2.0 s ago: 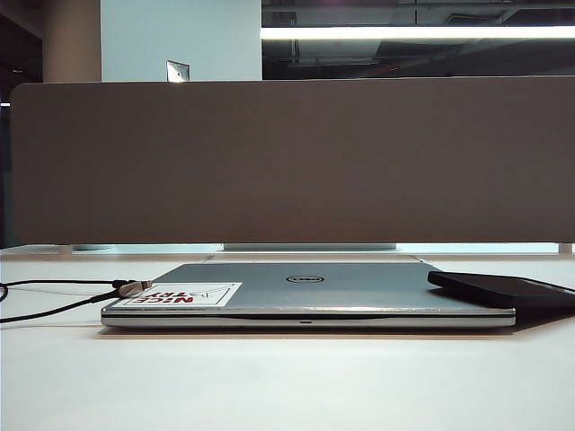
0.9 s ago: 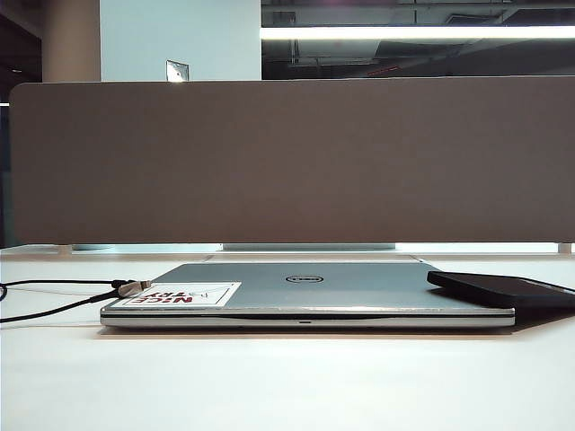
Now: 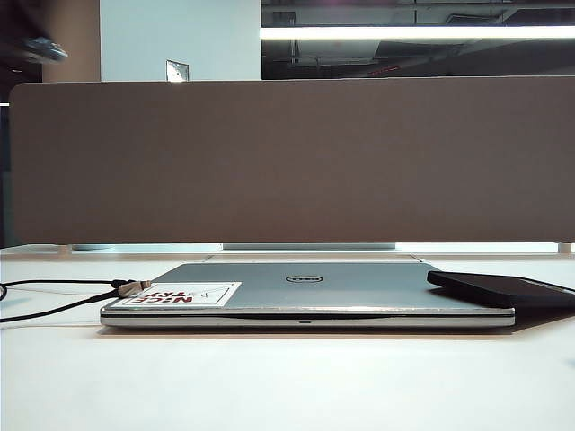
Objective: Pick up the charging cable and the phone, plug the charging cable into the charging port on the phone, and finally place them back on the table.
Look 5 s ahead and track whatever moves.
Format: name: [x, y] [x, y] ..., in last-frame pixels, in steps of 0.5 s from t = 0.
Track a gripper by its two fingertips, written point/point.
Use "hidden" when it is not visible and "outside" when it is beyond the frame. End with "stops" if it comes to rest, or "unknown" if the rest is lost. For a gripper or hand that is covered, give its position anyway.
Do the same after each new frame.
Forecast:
robot's left gripper: [63, 62]/[67, 61] [97, 123]/[100, 123] [103, 167]/[106, 168] [95, 217]/[105, 239] [85, 237]/[89, 266] [105, 257]/[105, 288] [118, 269]/[118, 299] [112, 269]/[112, 296] [109, 287]/[109, 315] [108, 295]/[108, 323] [112, 305]/[111, 325]

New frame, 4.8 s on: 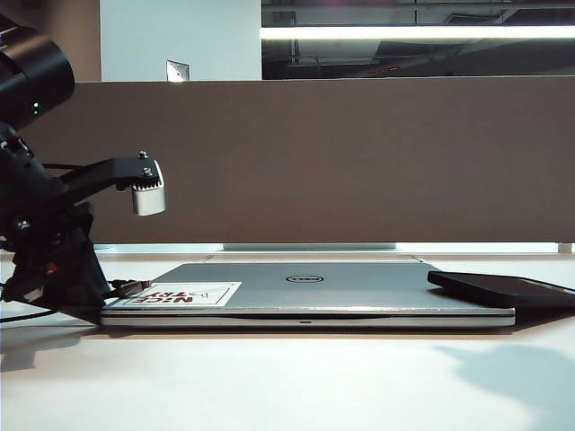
black charging cable: [76, 302] [78, 301] [75, 256] [100, 237] [118, 227] [125, 223] [127, 220] stops
robot's left gripper: [110, 297]/[109, 325] [115, 311]/[115, 316] [124, 251]/[125, 254] [205, 183]/[210, 183] [257, 151]/[263, 147] [265, 135]/[271, 131] [271, 120]/[276, 116] stops
robot's right gripper: outside outside outside outside outside outside [573, 169]/outside [527, 221]/outside [527, 245]/outside [509, 270]/[572, 322] [498, 271]/[555, 326]

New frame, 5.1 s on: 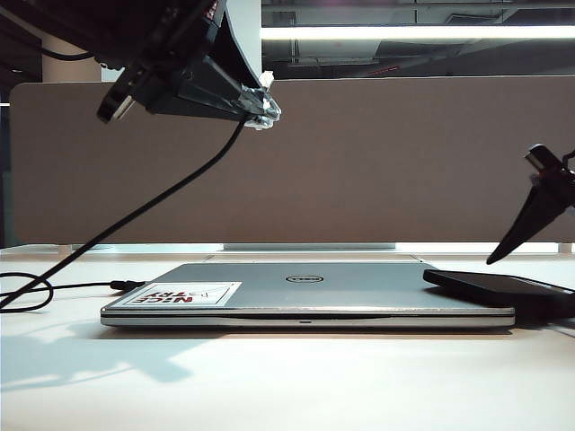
black phone: [501, 287] [482, 280] [484, 281] [473, 250] [550, 217] [571, 185] [573, 236] [571, 273] [556, 281] [547, 281] [544, 280]
robot's right gripper: [494, 272]/[549, 327] [478, 273]/[525, 327] [499, 295]/[518, 314] [497, 268]/[503, 274] outside outside outside outside outside [564, 278]/outside [553, 292]/[565, 293]

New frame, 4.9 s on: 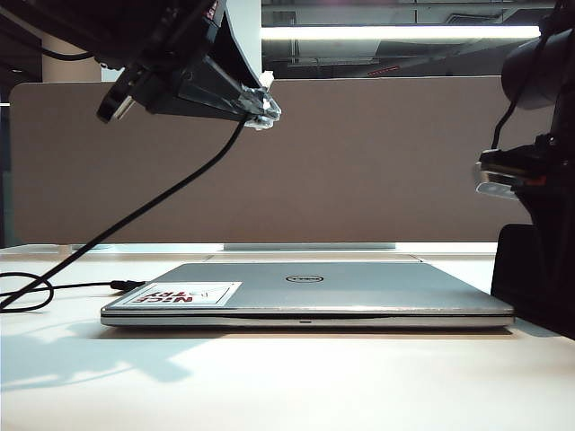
black charging cable: [128, 219] [128, 219] [128, 221] [131, 227] [139, 242] [148, 256] [159, 270] [168, 289] stops
black phone: [544, 280] [542, 277] [517, 199] [480, 112] [439, 81] [399, 52] [373, 49] [347, 82] [341, 103] [341, 101] [341, 110]
robot's left gripper: [271, 120]/[276, 116] [271, 120]/[276, 116] [271, 120]/[276, 116] [270, 128]/[275, 124] [302, 150]/[308, 146] [308, 163]/[314, 159] [335, 173]/[341, 168] [348, 193]/[355, 188] [352, 184]/[359, 179] stops
robot's right gripper: [555, 292]/[566, 293] [555, 302]/[559, 303] [496, 182]/[500, 184] [430, 105]/[433, 108] [383, 63]/[385, 67] [376, 48]/[377, 52] [345, 40]/[346, 45] [327, 75]/[327, 80] [329, 100]/[329, 104] [328, 96]/[328, 100] [323, 104]/[323, 109]

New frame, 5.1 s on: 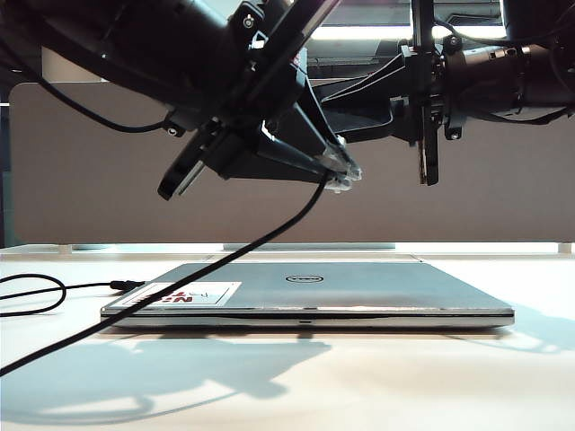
black charging cable: [169, 289] [169, 289] [170, 288] [171, 288] [175, 292] [192, 304] [221, 342] [236, 377] [247, 382] [247, 386] [247, 389]
black phone: [341, 112] [338, 112] [338, 112] [340, 113] [345, 112] [392, 111] [459, 133] [519, 189] [527, 248] [534, 283] [530, 301]
robot's left gripper: [351, 180]/[357, 175] [350, 177]/[357, 171] [351, 174]/[357, 168] [353, 174]/[359, 169] [343, 158]/[372, 130] [334, 92]/[342, 83] [281, 74]/[285, 70] [252, 51]/[256, 48] [242, 65]/[246, 61] stops
robot's right gripper: [323, 107]/[324, 112] [321, 107]/[322, 112] [319, 105]/[319, 110] [318, 110]/[319, 115] [320, 109]/[321, 114] [374, 85]/[375, 89] [432, 124]/[434, 127] [510, 196]/[514, 198] [515, 256]/[518, 259] [509, 268]/[552, 291] [537, 203]/[544, 205]

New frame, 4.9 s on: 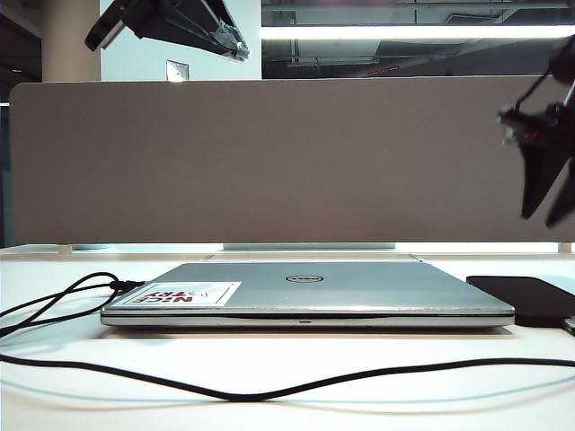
robot's left gripper: [244, 59]/[248, 56] [209, 21]/[213, 18] [162, 31]/[166, 28] [118, 107]/[122, 104] [109, 182]/[113, 180] [94, 147]/[98, 145] outside outside stops
robot's right gripper: [530, 220]/[552, 228] [515, 105]/[515, 106] outside [547, 57]/[548, 57] outside outside outside outside outside outside outside

